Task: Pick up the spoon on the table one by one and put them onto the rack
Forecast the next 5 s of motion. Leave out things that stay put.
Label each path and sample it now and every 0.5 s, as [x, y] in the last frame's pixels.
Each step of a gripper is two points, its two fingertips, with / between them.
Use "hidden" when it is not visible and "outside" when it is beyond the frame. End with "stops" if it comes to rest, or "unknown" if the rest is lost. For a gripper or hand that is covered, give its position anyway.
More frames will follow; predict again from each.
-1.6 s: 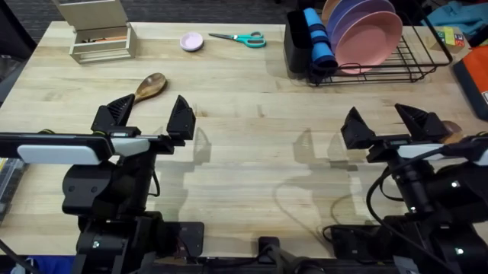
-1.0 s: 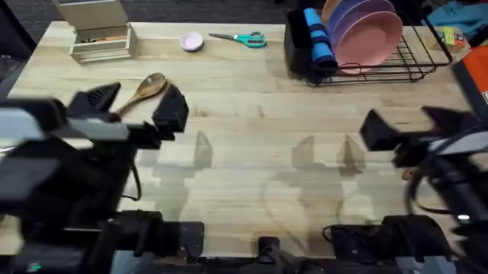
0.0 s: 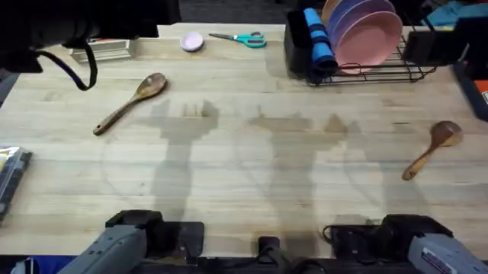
short wooden spoon: [435, 147] [435, 147] [435, 147] [435, 147] [435, 147] [435, 147] [435, 147] [436, 148] [441, 151] [441, 140] [460, 87]
right gripper: [409, 34]/[460, 22] [427, 64]/[470, 68] [444, 94]/[479, 114] [452, 120]/[482, 153] [423, 134]/[458, 164] [417, 137]/[451, 167] [416, 137]/[449, 167] [420, 141]/[445, 164] [433, 150]/[439, 156] [431, 141]/[437, 147] [461, 78]/[467, 84]

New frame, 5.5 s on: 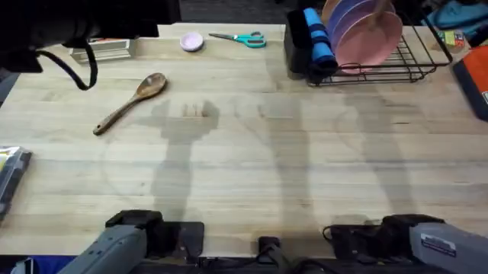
short wooden spoon: [383, 5] [354, 7] [326, 9] [303, 12] [300, 15] stops
left gripper: [116, 0]/[175, 0] [116, 0]/[175, 0] [116, 0]/[175, 0] [116, 0]/[175, 0] [116, 0]/[175, 0] [116, 0]/[175, 0] [116, 0]/[175, 0] [115, 3]/[172, 5] [110, 19]/[158, 30] [106, 34]/[143, 55] [114, 54]/[143, 79]
right gripper: outside outside outside [299, 8]/[309, 9] [290, 13]/[316, 11] [283, 21]/[326, 14] [299, 21]/[335, 9] [321, 30]/[353, 12] [330, 40]/[366, 21] [339, 49]/[378, 30] [343, 53]/[383, 33]

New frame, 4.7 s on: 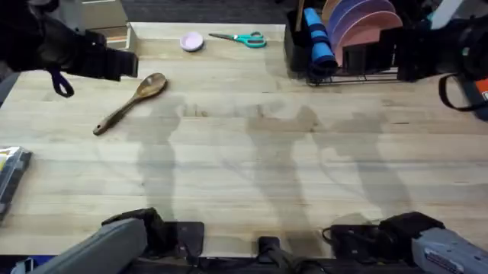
long wooden spoon: [134, 101] [134, 101] [134, 101] [134, 101] [134, 101] [134, 101] [134, 101] [134, 101] [149, 100] [178, 78] [225, 30]
left gripper: [104, 40]/[137, 65] [121, 63]/[146, 88] [126, 77]/[148, 101] [122, 81]/[145, 102] [127, 85]/[150, 105] [127, 85]/[150, 106] [128, 88]/[146, 105] [132, 96]/[140, 103] [148, 97]/[153, 102] [177, 76]/[182, 82] [223, 29]/[227, 34]

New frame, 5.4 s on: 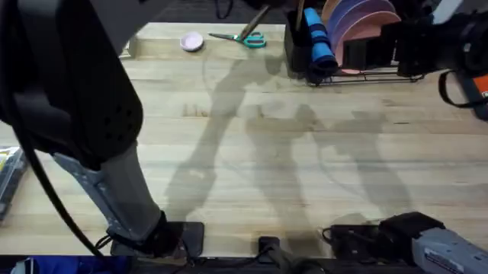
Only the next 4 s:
long wooden spoon: [267, 8] [287, 3] [302, 6] [308, 12] [314, 18] [314, 21] [311, 22] [306, 23] [304, 21]
left gripper: [268, 1]/[274, 6] outside outside outside [317, 7]/[323, 14] [311, 10]/[329, 25] [303, 12]/[329, 32] [287, 11]/[313, 30] [233, 6]/[261, 21]

